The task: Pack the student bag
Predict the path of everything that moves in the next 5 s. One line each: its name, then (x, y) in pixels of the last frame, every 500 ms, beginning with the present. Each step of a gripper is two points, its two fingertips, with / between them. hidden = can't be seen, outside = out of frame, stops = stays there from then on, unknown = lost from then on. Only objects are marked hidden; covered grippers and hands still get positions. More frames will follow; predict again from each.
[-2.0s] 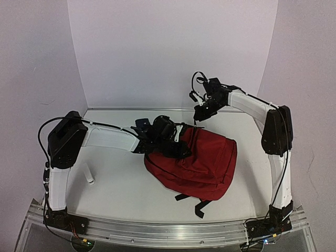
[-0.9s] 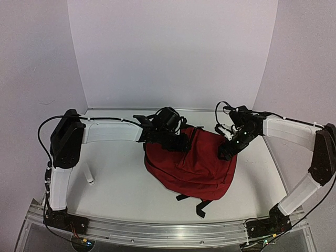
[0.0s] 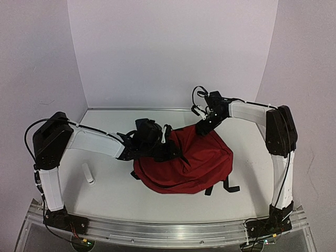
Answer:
robot's left gripper: (180, 154)/(181, 154) (174, 158)/(178, 156) (175, 159)/(175, 159) (175, 159)/(176, 159) (173, 156)/(173, 156) (172, 156)/(172, 156) (170, 158)/(170, 158) stops
robot's right gripper: (198, 133)/(207, 126) (203, 122)/(214, 116) (179, 153)/(188, 142) (183, 158)/(189, 150) (193, 137)/(194, 136) (197, 146)/(201, 142) (186, 143)/(193, 133) (178, 150)/(185, 136) (185, 151)/(187, 140) (186, 151)/(187, 142) (200, 125)/(203, 122)

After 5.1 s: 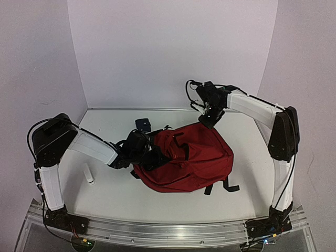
robot's left gripper: (168, 160)/(168, 160) (169, 160)/(169, 160) (169, 160)/(169, 160) (169, 160)/(169, 160) (169, 160)/(169, 160) (169, 160)/(169, 160) (169, 161)/(169, 160) (166, 156)/(167, 156) (114, 164)/(128, 150) (73, 185)/(89, 169) (77, 176)/(92, 162)
robot's right gripper: (205, 126)/(208, 123) (187, 124)/(192, 117) (179, 148)/(182, 140) (186, 147)/(187, 143) (190, 147)/(190, 147) (185, 148)/(188, 140) (186, 146)/(186, 146) (194, 135)/(194, 135) (193, 134)/(193, 134) stops

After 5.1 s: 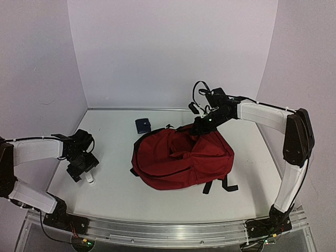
white stapler: (88, 174) (92, 169) (94, 167) (128, 138) (173, 139) (184, 147) (185, 141) (185, 141) (187, 142) (191, 142) (193, 142)
robot's left gripper: (80, 178)/(94, 166) (91, 174)/(98, 167) (95, 170)/(100, 167) (124, 139)/(128, 136) (175, 141)/(179, 140) (184, 151)/(188, 149) (186, 140)/(190, 137) (186, 140)/(193, 133) (182, 146)/(187, 141) (191, 143)/(196, 140) (181, 147)/(193, 141)

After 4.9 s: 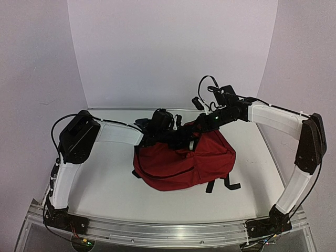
navy blue wallet: (143, 125) (143, 125) (143, 125) (143, 125) (142, 126) (133, 130) (138, 129) (152, 130) (167, 134) (183, 138) (190, 142)
robot's left gripper: (187, 144)/(198, 137) (164, 142)/(182, 137) (123, 116)/(141, 109) (132, 128)/(149, 125) (136, 129)/(152, 127) (129, 131)/(139, 130) (121, 134)/(132, 134) (148, 136)/(159, 138) (175, 147)/(185, 151) (183, 140)/(193, 141) (180, 145)/(195, 145)

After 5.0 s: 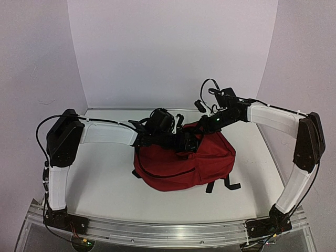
red backpack: (184, 157) (184, 157) (184, 157) (184, 157) (184, 157) (184, 157) (184, 157) (184, 158) (182, 159) (174, 160) (170, 159)
navy blue wallet: (190, 142) (191, 141) (191, 142) (191, 141) (191, 140) (191, 144) (189, 146) (188, 146) (184, 146) (178, 144) hidden
robot's left gripper: (180, 145)/(195, 145) (184, 143)/(194, 142) (185, 144)/(199, 143) (180, 143)/(190, 143) (187, 140)/(190, 140) (197, 149)/(199, 148) (173, 131)/(183, 130) (167, 154)/(175, 154) (180, 140)/(181, 140) (163, 133)/(163, 133) (167, 126)/(167, 126)
robot's right gripper: (194, 132)/(194, 132) (194, 132)/(194, 132) (195, 132)/(195, 132) (195, 132)/(195, 132) (194, 132)/(194, 132) (194, 134)/(195, 134) (191, 145)/(195, 143) (191, 148)/(194, 146) (182, 146)/(182, 146) (185, 131)/(194, 129) (196, 158)/(202, 154)

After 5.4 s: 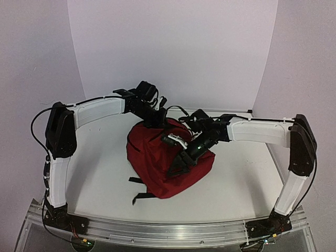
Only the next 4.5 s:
red backpack: (166, 157) (165, 158) (161, 161) (153, 167) stops
robot's left gripper: (169, 127)/(169, 127) (166, 129)/(167, 129) (164, 121)/(165, 121) (162, 125)/(172, 129) (183, 148)/(193, 159) (173, 146)/(180, 160) (171, 149)/(176, 157) (169, 143)/(173, 146) (172, 146)/(172, 146) (165, 136)/(174, 139)
robot's right gripper: (168, 173)/(172, 166) (195, 148)/(201, 144) (176, 180)/(179, 176) (201, 139)/(205, 139) (201, 145)/(205, 146) (201, 146)/(206, 146) (201, 146)/(206, 146) (201, 146)/(206, 146) (200, 146)/(205, 147) (195, 151)/(200, 152)

